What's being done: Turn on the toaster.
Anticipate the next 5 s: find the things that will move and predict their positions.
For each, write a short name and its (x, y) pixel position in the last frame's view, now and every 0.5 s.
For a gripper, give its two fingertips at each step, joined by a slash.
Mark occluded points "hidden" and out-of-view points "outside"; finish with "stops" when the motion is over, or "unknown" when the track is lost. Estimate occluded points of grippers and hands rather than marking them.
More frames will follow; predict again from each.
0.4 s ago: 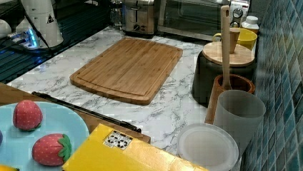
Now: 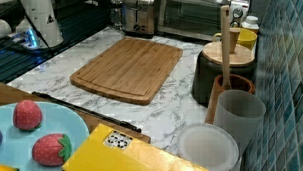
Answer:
robot gripper: outside outside outside outside outside outside outside outside (132, 4)/(135, 4) (133, 8)/(136, 8) (134, 12)/(137, 12)

